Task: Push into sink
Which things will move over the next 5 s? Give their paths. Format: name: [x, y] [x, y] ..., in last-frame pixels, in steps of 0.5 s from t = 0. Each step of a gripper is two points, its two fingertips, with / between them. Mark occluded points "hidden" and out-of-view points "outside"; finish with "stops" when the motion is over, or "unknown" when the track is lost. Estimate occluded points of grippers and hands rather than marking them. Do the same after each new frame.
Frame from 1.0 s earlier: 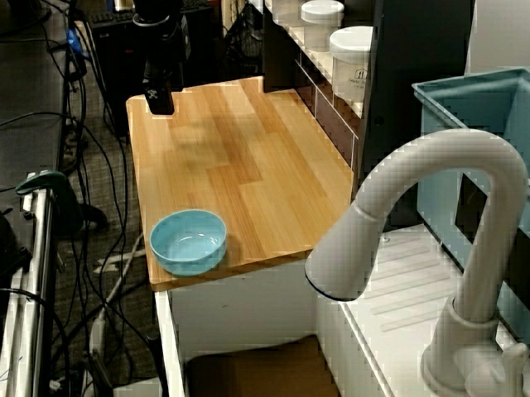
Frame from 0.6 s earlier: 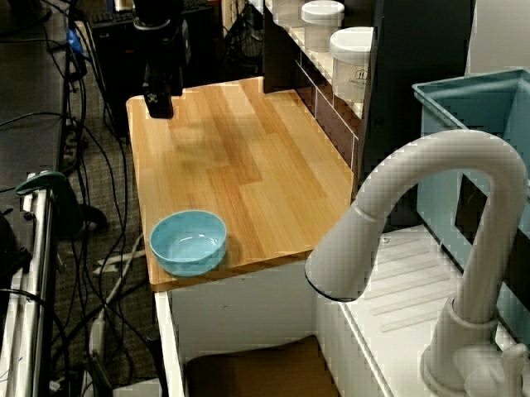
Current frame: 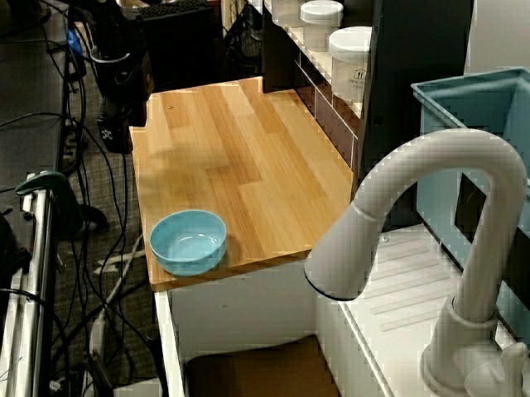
light blue bowl: [188, 242] [188, 242] [188, 242] [188, 242] [188, 242] [190, 242] [195, 242] [206, 245] [227, 245] [253, 275] [278, 323]
black robot gripper: [121, 152]/[137, 125] [130, 166]/[146, 135] [132, 182]/[151, 148] [137, 203]/[158, 168] [139, 222]/[164, 186] [144, 230]/[169, 193] [152, 237]/[178, 200] [163, 243]/[189, 205] [183, 246]/[207, 210] [197, 253]/[225, 219] [204, 260]/[241, 231]

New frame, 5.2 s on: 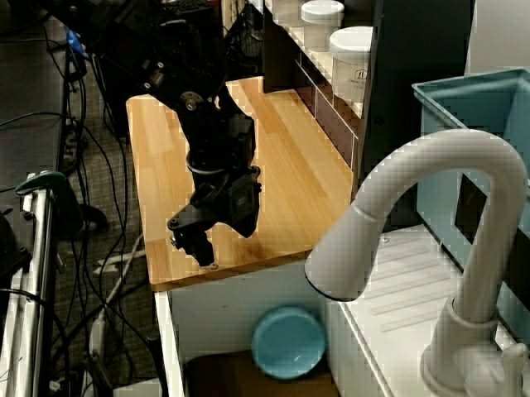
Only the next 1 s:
black robot gripper: [206, 263]/[247, 236] [206, 235]/[245, 206] [207, 230]/[244, 200]

